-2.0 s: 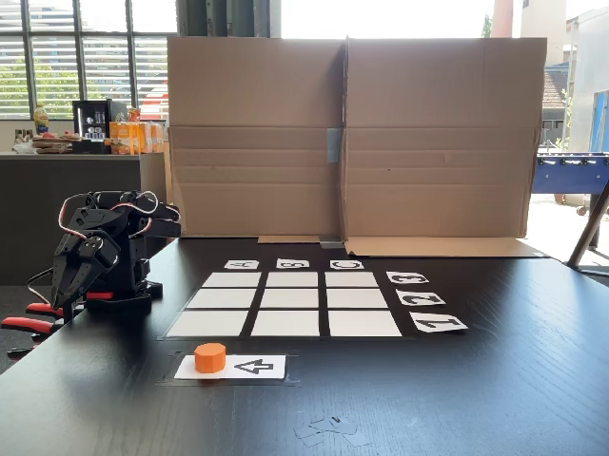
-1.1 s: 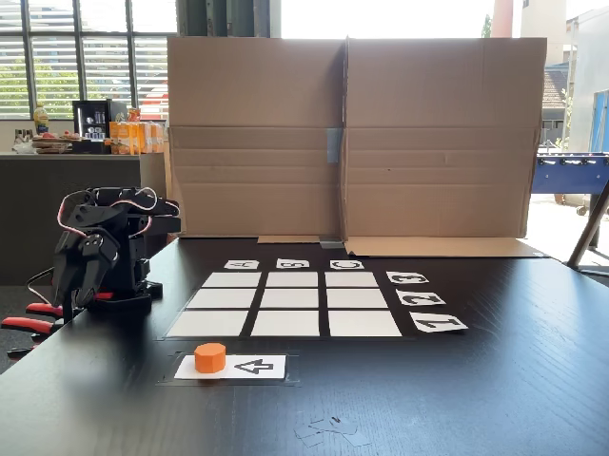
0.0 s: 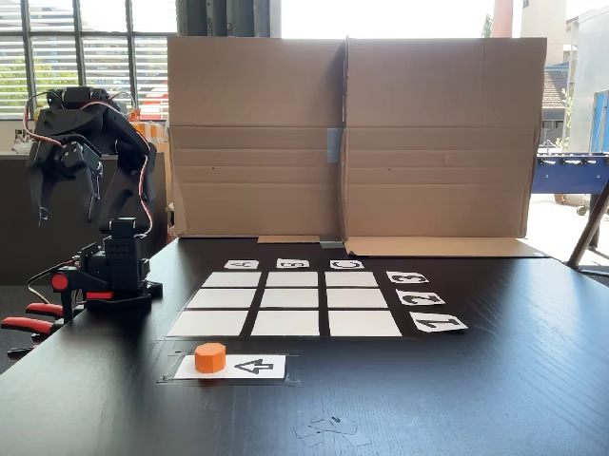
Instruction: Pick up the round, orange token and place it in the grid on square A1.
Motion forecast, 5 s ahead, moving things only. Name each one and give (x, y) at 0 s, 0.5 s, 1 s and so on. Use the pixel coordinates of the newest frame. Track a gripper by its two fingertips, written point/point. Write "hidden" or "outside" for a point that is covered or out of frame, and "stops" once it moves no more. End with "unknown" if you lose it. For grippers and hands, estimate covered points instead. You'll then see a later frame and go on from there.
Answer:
black robot gripper: (39, 226)/(90, 222) (94, 254)/(154, 243) (139, 288)/(200, 272) (154, 315)/(213, 302) (167, 340)/(226, 325) (174, 348)/(232, 332) (180, 357)/(237, 339) (187, 365)/(243, 347) (188, 367)/(239, 351) (190, 367)/(233, 355) (191, 367)/(228, 358)

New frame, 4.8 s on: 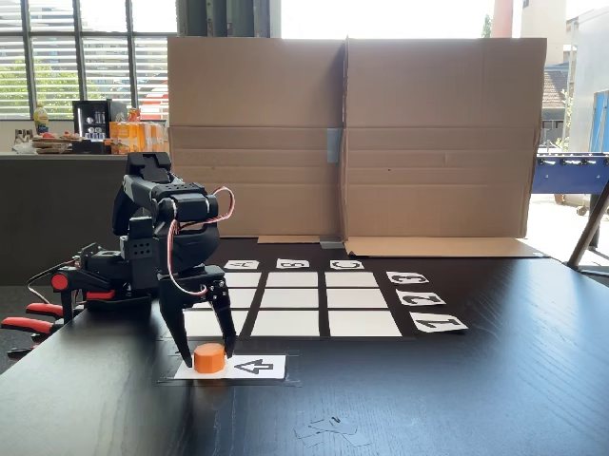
orange token: (209, 358) (208, 358) (204, 326) (175, 277) (155, 244) (172, 274) (191, 295) (198, 305) (206, 315) stops
black robot gripper: (190, 368)/(229, 358) (191, 367)/(226, 358) (186, 333)/(224, 326) (158, 285)/(195, 277) (139, 253)/(175, 245) (158, 283)/(189, 275) (178, 301)/(206, 294) (185, 312)/(213, 304) (193, 322)/(220, 313) (192, 324)/(222, 314) (191, 326)/(225, 315)

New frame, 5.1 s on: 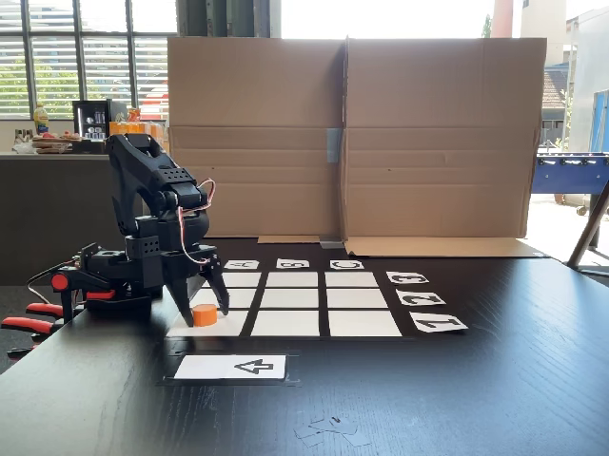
black robot gripper: (191, 327)/(226, 315) (188, 299)/(229, 285) (185, 271)/(232, 256) (120, 259)/(160, 253) (64, 261)/(93, 262) (47, 306)/(52, 306) (51, 309)/(55, 309) stops

